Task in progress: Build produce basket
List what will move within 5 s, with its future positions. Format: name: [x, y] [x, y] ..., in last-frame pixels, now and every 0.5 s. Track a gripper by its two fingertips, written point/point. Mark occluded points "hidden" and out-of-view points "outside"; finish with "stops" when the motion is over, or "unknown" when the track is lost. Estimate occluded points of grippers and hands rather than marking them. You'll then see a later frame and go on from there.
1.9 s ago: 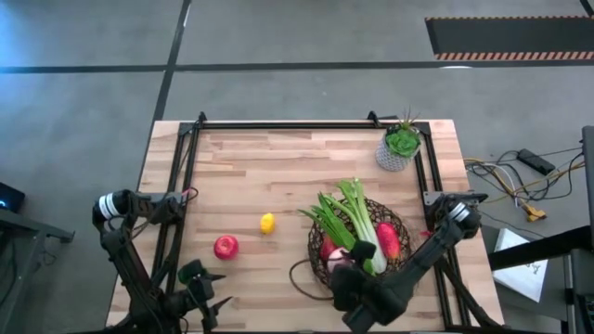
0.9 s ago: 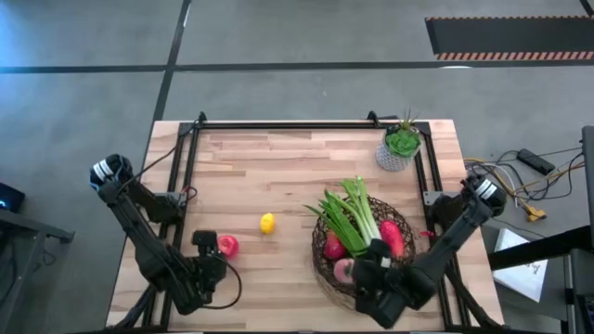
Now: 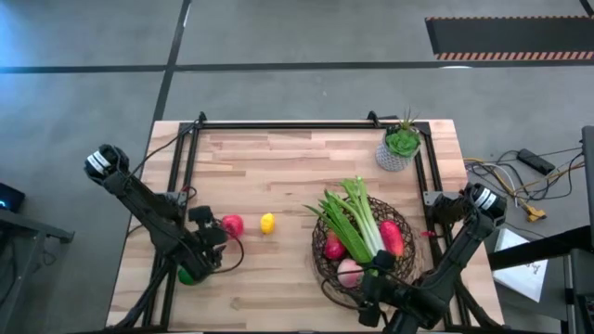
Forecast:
red apple: [231, 226] [251, 229] [261, 233] [275, 244] [289, 256] [288, 266] [284, 272] [281, 273] [309, 270] hidden hidden
robot's left gripper: [222, 223]/[226, 245] [237, 215]/[241, 236] [252, 223]/[253, 245] [270, 233]/[270, 255] [285, 245]/[285, 268] [289, 258]/[287, 280] [280, 263]/[278, 284] [275, 267]/[273, 288] [256, 249]/[256, 270] [267, 228]/[270, 248] [279, 215]/[276, 235]
robot's right gripper: [348, 293]/[356, 266] [346, 295]/[354, 269] [345, 297]/[353, 270] [341, 300]/[348, 273] [331, 301]/[339, 274] [305, 313]/[309, 284] [283, 291]/[284, 266] [282, 286]/[281, 263] [295, 295]/[294, 274] [351, 279]/[358, 257] [373, 276]/[385, 253]

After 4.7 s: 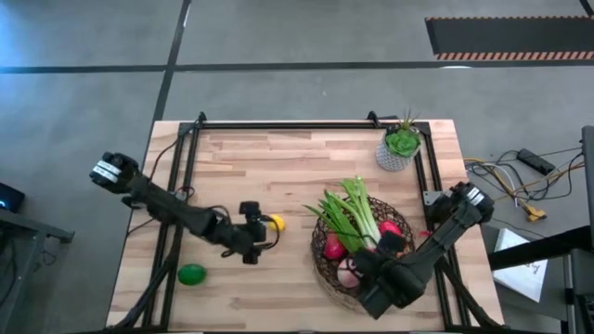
yellow lemon: [276, 223] [276, 223] [276, 225] [296, 248] [311, 258] [323, 264] [330, 267] stops
green lime: [191, 275] [191, 275] [191, 275] [191, 275] [191, 275] [191, 275] [191, 275] hidden hidden hidden [302, 280]
robot's left gripper: [273, 222]/[273, 242] [279, 212]/[276, 231] [280, 215]/[276, 231] [293, 244]/[290, 254] [334, 244]/[332, 255] [337, 237]/[331, 263] [261, 245]/[259, 274] [198, 260]/[202, 285] [193, 263]/[194, 287] [191, 272]/[191, 287] [261, 285]/[258, 303]
robot's right gripper: [366, 273]/[375, 253] [364, 273]/[376, 249] [353, 292]/[361, 263] [366, 325]/[373, 294] [364, 323]/[370, 291] [363, 320]/[369, 289] [359, 317]/[366, 286] [356, 318]/[364, 288] [355, 321]/[362, 291] outside/[371, 302] outside/[387, 319]

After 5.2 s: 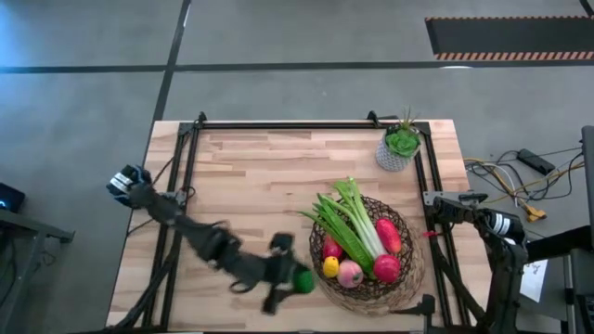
green lime: [302, 280] [311, 266] [321, 252] stops
robot's left gripper: [308, 270]/[304, 290] [344, 232]/[342, 254] [313, 225]/[311, 252] [244, 206]/[246, 232] [221, 194]/[221, 204] [215, 192]/[215, 192] [229, 203]/[229, 203] [233, 192]/[233, 192] stops
robot's right gripper: outside/[390, 315] outside/[393, 306] [366, 326]/[372, 297] [359, 237]/[361, 227] [375, 209]/[375, 209] [389, 209]/[389, 209] [388, 211]/[388, 211] [379, 212]/[379, 212] [375, 203]/[375, 203] stops

